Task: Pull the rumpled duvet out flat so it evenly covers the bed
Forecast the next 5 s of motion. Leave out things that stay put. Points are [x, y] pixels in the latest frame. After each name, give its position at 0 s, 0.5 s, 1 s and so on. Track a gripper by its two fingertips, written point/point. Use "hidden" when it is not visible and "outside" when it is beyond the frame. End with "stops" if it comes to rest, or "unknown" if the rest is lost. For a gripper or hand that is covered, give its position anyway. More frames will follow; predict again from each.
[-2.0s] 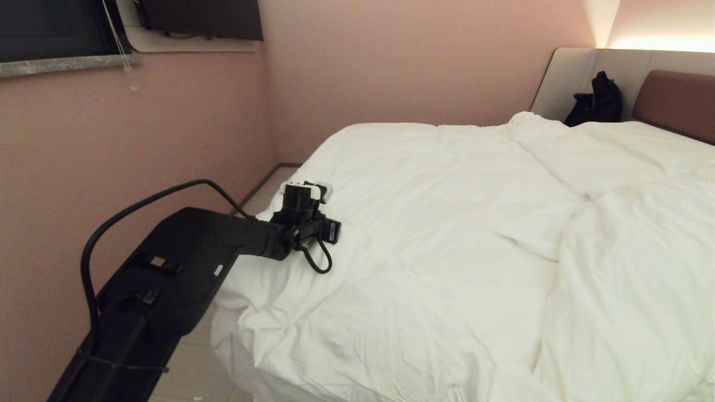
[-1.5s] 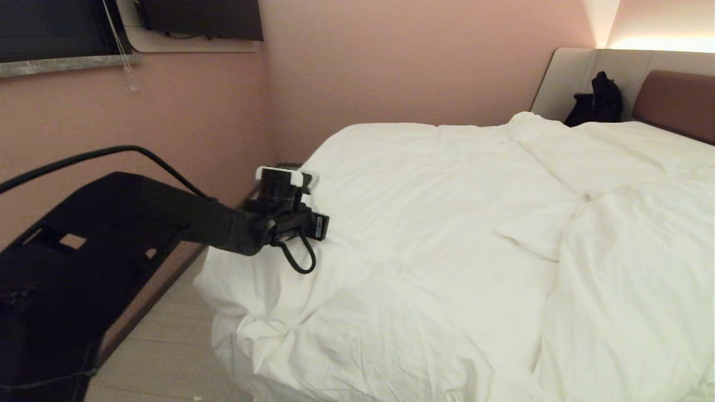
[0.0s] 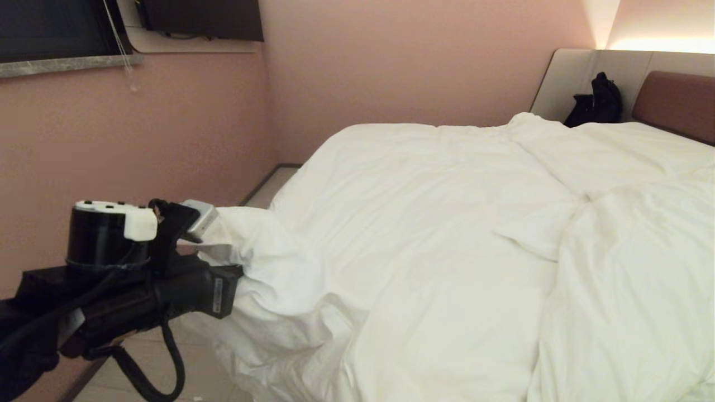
white duvet: [469, 267] [463, 269] [457, 272] [452, 274] [447, 275] [443, 277] [444, 277] [446, 276] [453, 273] stops
robot's left gripper: [241, 267]/[243, 268] [216, 296]/[218, 296] [186, 319]/[188, 320] [160, 352]/[162, 352] [152, 373]/[154, 373] [118, 386]/[121, 386] outside outside [29, 399]/outside [13, 354]/[96, 354] [67, 280]/[146, 276]

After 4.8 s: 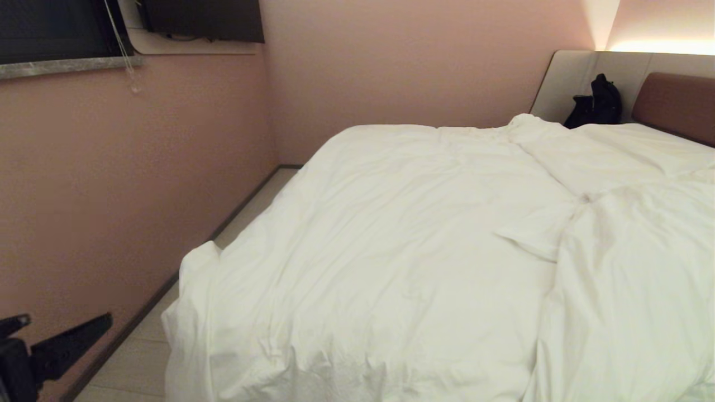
robot's left gripper: [31, 313]/[115, 311] [126, 246]/[192, 232] [173, 239]/[224, 214] [181, 223]/[195, 214] [154, 232]/[155, 231] [150, 264]/[151, 264] [157, 288]/[161, 286] [155, 301]/[174, 295] [168, 299]/[192, 294] [177, 293]/[202, 289] [180, 295]/[208, 291]

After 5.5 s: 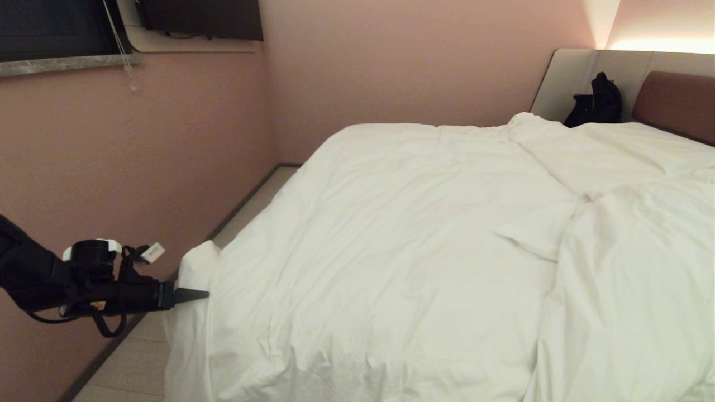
robot's left gripper: [181, 296]/[210, 293] [184, 297]/[214, 294] [190, 298]/[209, 296] [198, 297]/[199, 297] [188, 299]/[188, 298] [161, 307]/[162, 307] [160, 315]/[163, 314] [145, 323]/[170, 318] [124, 325]/[156, 314] [136, 307]/[160, 300] [169, 294]/[170, 294]

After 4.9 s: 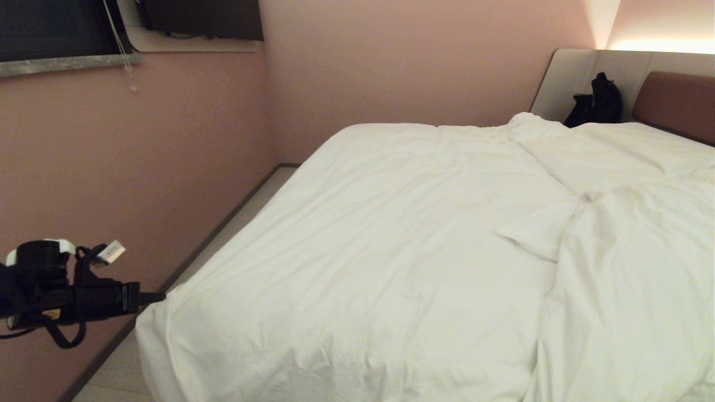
robot's left gripper: [166, 295]/[167, 295] [179, 294]/[180, 293] [190, 297]/[191, 297] [179, 305]/[181, 305] [157, 317]/[158, 317] [128, 325]/[129, 325] [121, 299]/[122, 298] [118, 266]/[120, 266] [70, 266]/[72, 265] outside/[2, 302] outside

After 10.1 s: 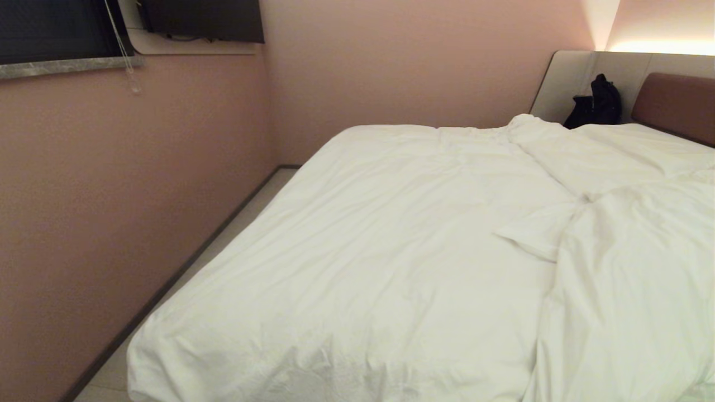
white duvet: [449, 275] [449, 271] [450, 270] [432, 268] [402, 265] [372, 262] [340, 262] [308, 262] [290, 262] [279, 261] [276, 256]

